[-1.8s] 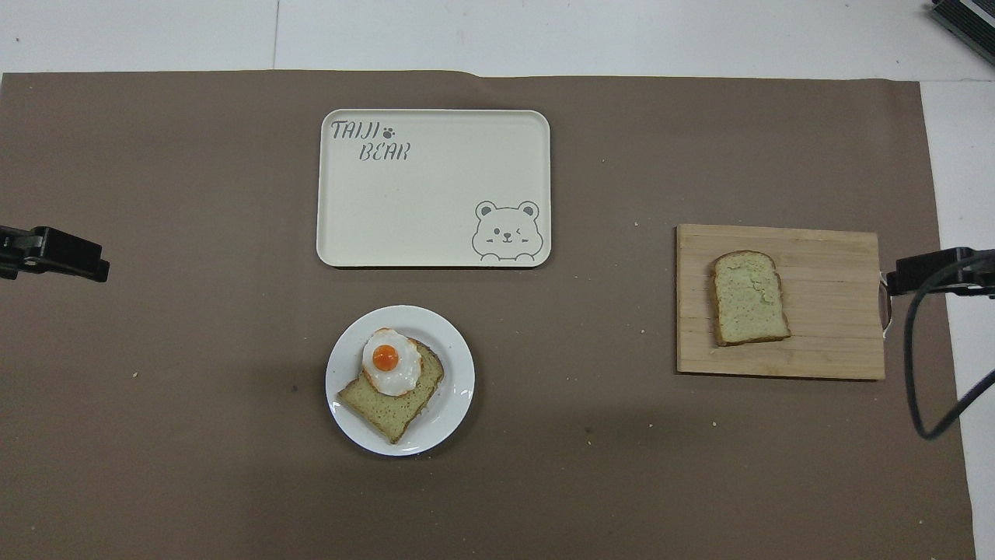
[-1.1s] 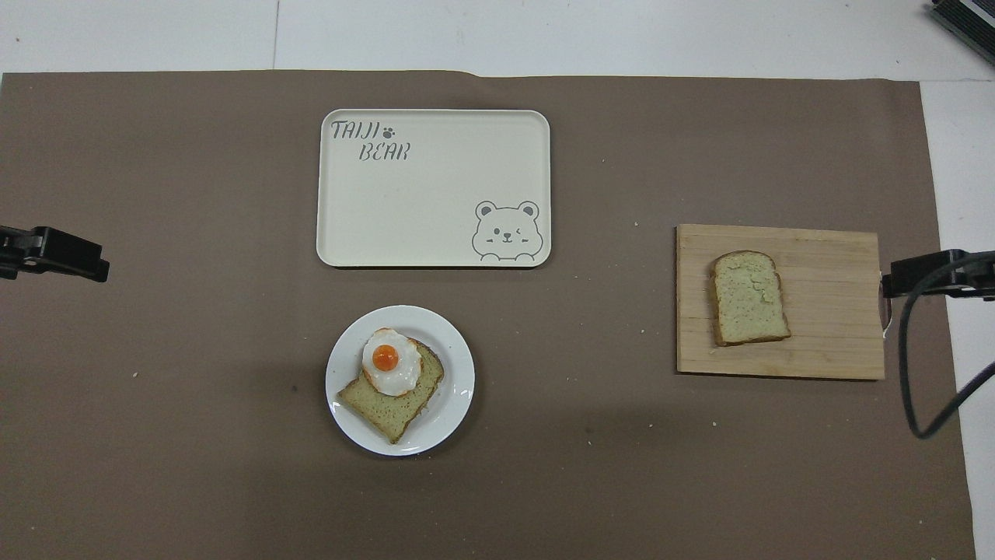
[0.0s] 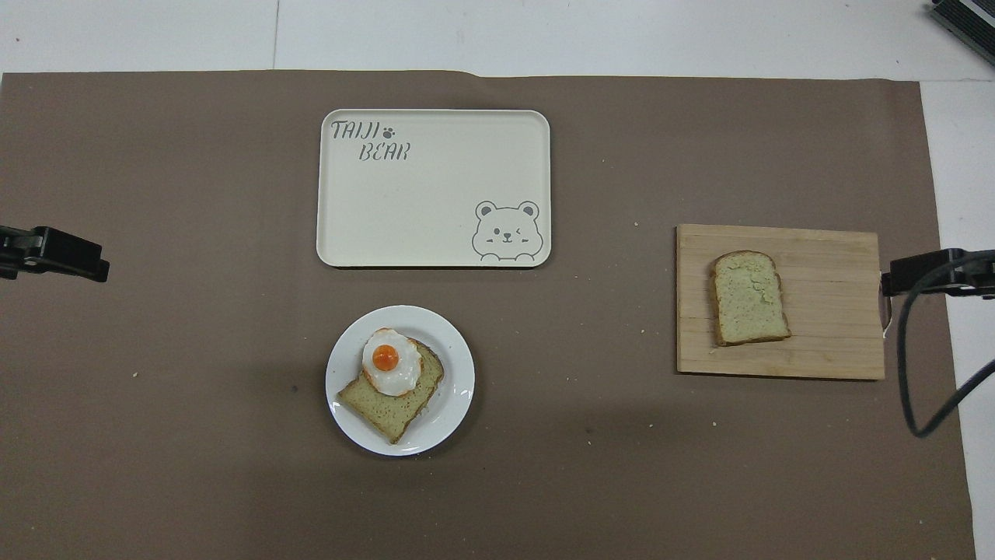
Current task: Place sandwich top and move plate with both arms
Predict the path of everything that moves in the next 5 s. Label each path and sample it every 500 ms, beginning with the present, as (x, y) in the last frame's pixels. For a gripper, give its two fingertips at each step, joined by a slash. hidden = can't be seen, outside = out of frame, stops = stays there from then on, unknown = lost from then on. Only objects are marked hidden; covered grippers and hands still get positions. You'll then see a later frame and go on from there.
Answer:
robot's right gripper: (984, 288)/(891, 285) (984, 288)/(891, 285) (985, 290)/(893, 287) (943, 285)/(858, 282) (910, 286)/(836, 279) (867, 264)/(803, 261) (838, 246)/(780, 244) (808, 254)/(756, 255) (804, 271)/(755, 272) (786, 278)/(747, 278) (769, 279)/(761, 279)

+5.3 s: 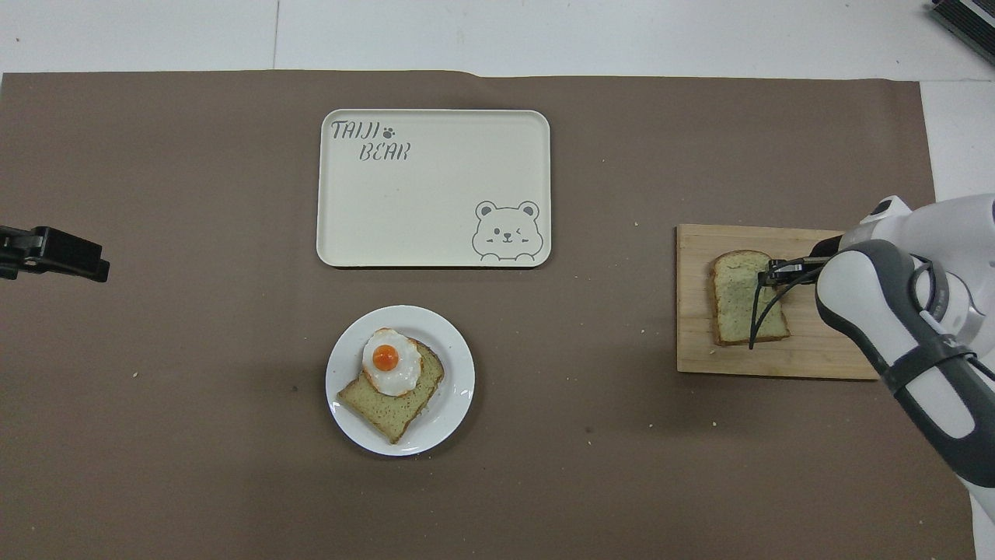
plain bread slice: (749, 299) (743, 292) (748, 282) (726, 291) (667, 303) (579, 325) (483, 349) (411, 374) (388, 374) (392, 377) (400, 377)
robot's left gripper: (99, 272)/(14, 270) (99, 272)/(14, 270) (99, 272)/(14, 270) (99, 272)/(14, 270) (99, 272)/(14, 270) (99, 272)/(14, 270) (99, 272)/(14, 270) (99, 272)/(14, 270) (99, 272)/(14, 270) (101, 272)/(16, 271) (158, 285)/(87, 284)
robot's right gripper: (768, 279)/(760, 279) (766, 272)/(761, 272) (776, 260)/(770, 260) (758, 266)/(752, 267) (688, 278)/(682, 279) (606, 301)/(600, 301) (513, 329)/(506, 329) (442, 353)/(436, 353) (419, 357)/(413, 356) (423, 359)/(417, 358) (449, 352)/(421, 351)

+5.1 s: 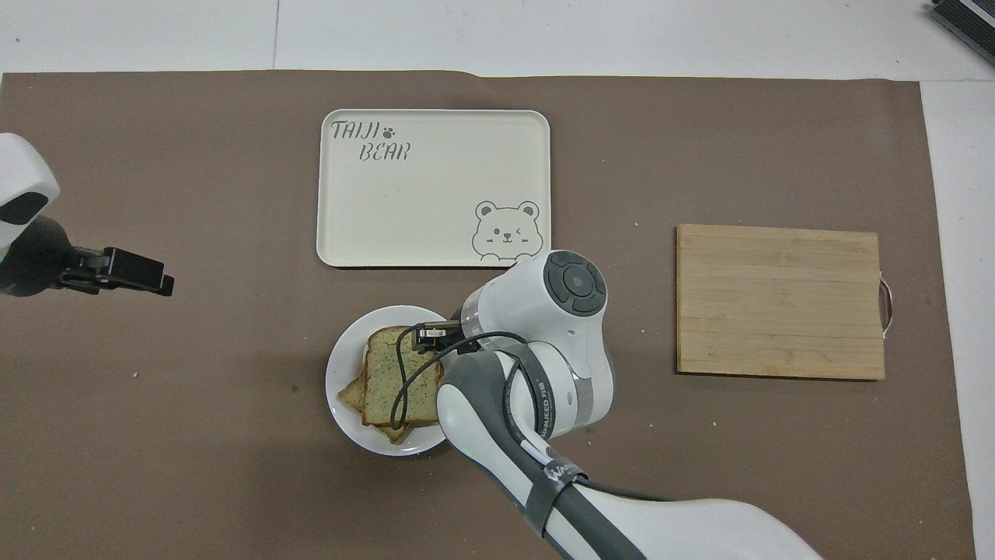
plain bread slice: (401, 376) (401, 376) (401, 376) (401, 376) (410, 378) (412, 376) (394, 362) (388, 338) (379, 277) (383, 217) (404, 196)
round white plate: (400, 380) (400, 380) (400, 380) (400, 380) (405, 381) (402, 381) (384, 369) (377, 344) (368, 283) (372, 224) (393, 203)
bread slice with fried egg: (392, 387) (392, 387) (392, 387) (392, 387) (397, 390) (395, 390) (378, 378) (369, 355) (358, 295) (364, 236) (388, 213)
robot's left gripper: (167, 286)/(99, 286) (228, 316)/(172, 313) (293, 349)/(249, 344) (339, 355)/(312, 351) (368, 365)/(347, 363) (366, 372)/(360, 372) (341, 363)/(338, 364) (331, 348)/(329, 349) (317, 282)/(315, 283) (320, 227)/(318, 229) (338, 200)/(336, 202)
robot's right gripper: (457, 347)/(423, 346) (520, 287)/(463, 290) (599, 249)/(540, 250) (660, 244)/(594, 250) (759, 222)/(686, 220) (862, 225)/(777, 222) (965, 235)/(873, 233) (987, 257)/(896, 251) (988, 272)/(898, 265) stops

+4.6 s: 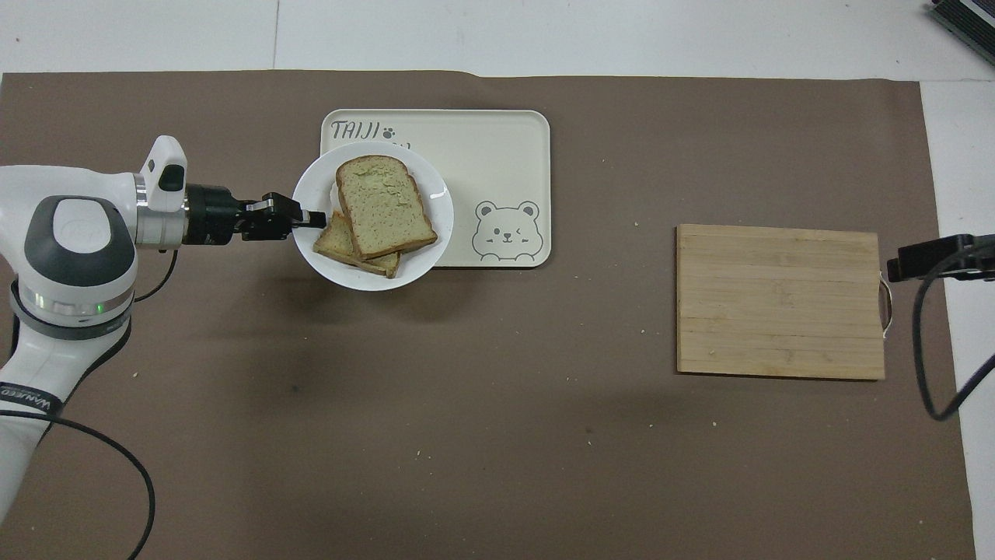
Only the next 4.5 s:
plain bread slice: (384, 207) (408, 193) (433, 180) (446, 176) stops
round white plate: (373, 215) (398, 201) (423, 187) (436, 184) stops
bread slice with fried egg: (365, 226) (392, 210) (421, 195) (433, 191) stops
robot's left gripper: (322, 220)/(320, 221) (344, 197)/(342, 199) (379, 194)/(376, 195) (377, 178)/(361, 189) (339, 165)/(307, 190) (264, 205)/(214, 221) (186, 240)/(117, 245) (149, 269)/(71, 272) (116, 259)/(32, 263) (115, 258)/(32, 262)

